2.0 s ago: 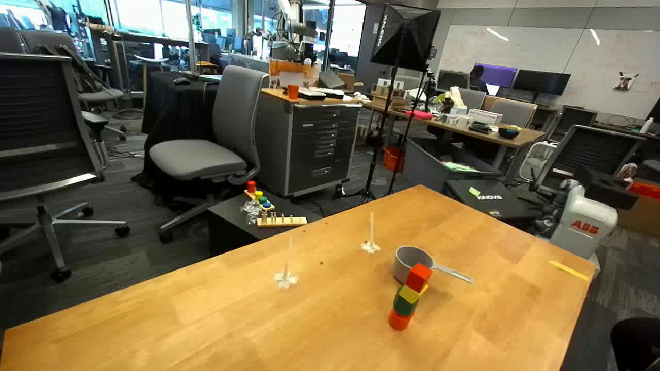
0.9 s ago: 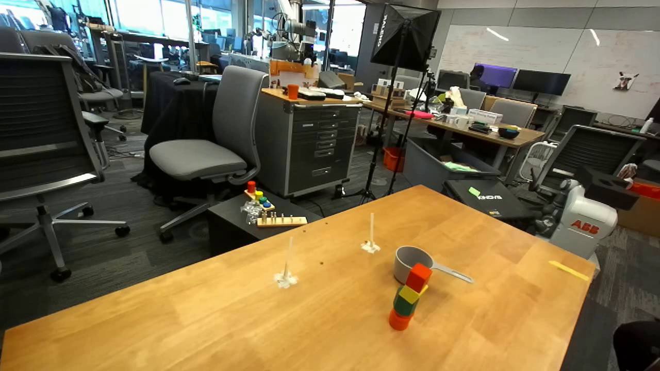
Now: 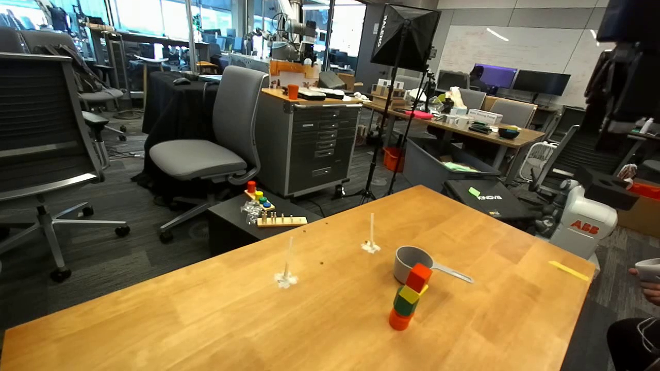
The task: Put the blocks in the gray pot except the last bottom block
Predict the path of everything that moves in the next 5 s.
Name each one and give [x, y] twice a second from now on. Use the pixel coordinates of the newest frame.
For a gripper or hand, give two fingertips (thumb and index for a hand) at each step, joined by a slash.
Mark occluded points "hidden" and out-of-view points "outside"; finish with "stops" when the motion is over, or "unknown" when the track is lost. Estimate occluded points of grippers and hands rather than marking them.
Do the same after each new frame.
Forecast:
human hand: [646, 267]/[630, 271] outside outside outside [655, 260]/[645, 267] outside outside outside [657, 264]/[648, 267] [658, 268]/[649, 271] [659, 272]/[651, 275]
gripper: [587, 132]/[604, 150] [556, 167]/[563, 193] [555, 172]/[564, 199] [540, 181]/[535, 206] [523, 192]/[508, 216] [497, 211]/[480, 236] [496, 211]/[478, 236] [475, 226]/[453, 251] [449, 230]/[422, 255] [439, 235]/[412, 260] [439, 243]/[412, 268]

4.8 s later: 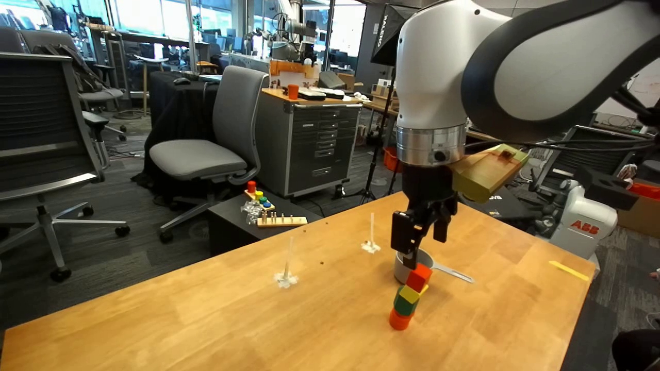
red cube block: [419, 277] [419, 277] [419, 277] [419, 277] [419, 277] [419, 277] [418, 275] [418, 267] [417, 259] [417, 247] [422, 238]
human hand: [659, 271]/[651, 274] [659, 273]/[651, 276] [658, 275]/[650, 279] [658, 278]/[649, 281] [657, 278]/[647, 282] [656, 278]/[646, 283] [656, 276]/[646, 282] [655, 269]/[645, 275] [655, 262]/[644, 268] [654, 263]/[642, 268] [651, 269]/[635, 275]
gripper: [438, 240]/[411, 265] [440, 245]/[413, 270] [442, 249]/[414, 275] [443, 253]/[416, 279] [443, 255]/[416, 282] [443, 256]/[416, 282] [439, 265]/[422, 283] [436, 266]/[425, 277] [434, 260]/[422, 271] [426, 242]/[414, 251] [437, 234]/[425, 242]

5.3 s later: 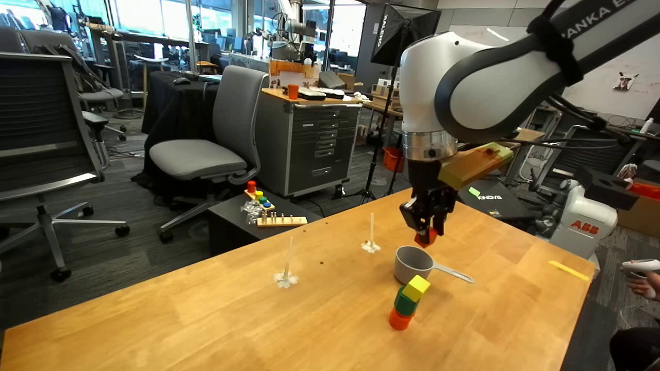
red cube block: [426, 236] [418, 238] [413, 263] [410, 268] [410, 268] [410, 268] [410, 268] hidden hidden hidden [410, 268]
human hand: [649, 273]/[630, 278] [648, 275]/[628, 281] [646, 274]/[627, 281] [649, 271]/[631, 277] [652, 267]/[637, 272] [659, 276]/[653, 279] outside [659, 280]/[653, 284] [657, 278]/[649, 282] [656, 279]/[646, 283] [656, 283]/[646, 287]
gripper: [437, 234]/[425, 241] [429, 235]/[417, 243] [433, 234]/[415, 245] [437, 225]/[408, 243] [414, 231]/[384, 252] [411, 241]/[381, 265] [426, 252]/[398, 279] [442, 256]/[415, 283] [441, 256]/[414, 282] [435, 254]/[408, 280] [433, 257]/[406, 284]

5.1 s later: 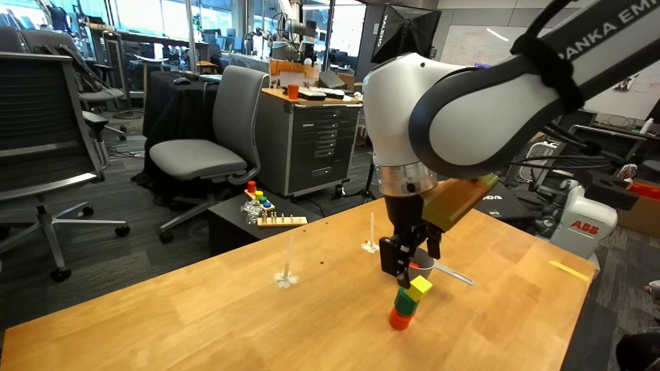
yellow cube block: [418, 289] [419, 289] [419, 289] [419, 288] [416, 275] [414, 263] [414, 249] [417, 237] [417, 246] [416, 259] [417, 260]
human hand: [656, 284]/[646, 289] [654, 289]/[642, 294] [653, 291]/[641, 297] [653, 290]/[640, 296] [652, 283]/[640, 290] [651, 275]/[639, 284] [651, 273]/[636, 281] [646, 275]/[627, 281] [641, 272]/[622, 279] [642, 272]/[623, 279] outside
gripper: [433, 257]/[406, 285] [434, 261]/[407, 289] [436, 267]/[409, 295] [434, 274]/[412, 298] [428, 280]/[416, 292] [426, 274]/[414, 286] [420, 245]/[407, 255] [427, 240]/[414, 248] [425, 228]/[412, 236] [431, 221]/[403, 237] [416, 211]/[384, 232]

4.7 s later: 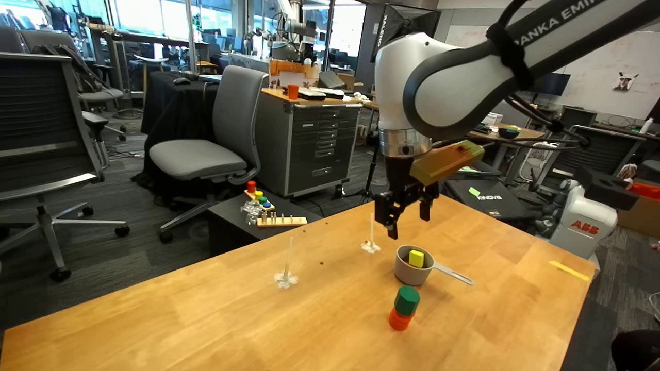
gripper: [424, 219]/[395, 236] [417, 210]/[386, 230] [416, 229]/[386, 253] [410, 246]/[383, 273] [419, 263]/[394, 293] [423, 270]/[406, 304] [422, 269]/[417, 304] [427, 268]/[430, 305] [426, 266]/[431, 303] [420, 274]/[425, 312] [416, 282]/[420, 313]

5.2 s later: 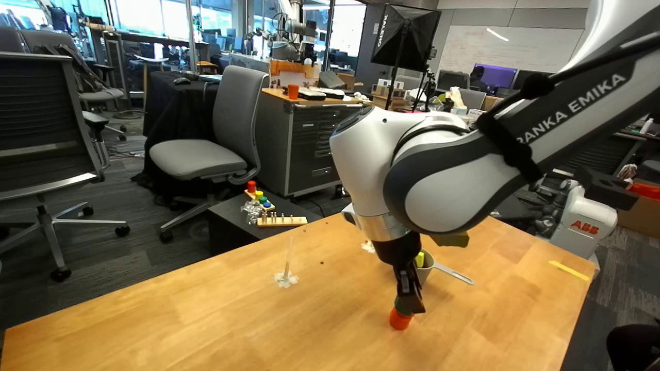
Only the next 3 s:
green cylinder block: [406, 301] [400, 285] [395, 269] [402, 247] [406, 242] [409, 251] [410, 259]
gripper: [416, 288]/[419, 310] [416, 289]/[418, 306] [403, 260]/[403, 274] [409, 236]/[405, 248] [421, 235]/[415, 246] [424, 236]/[416, 249] [428, 228]/[413, 251]

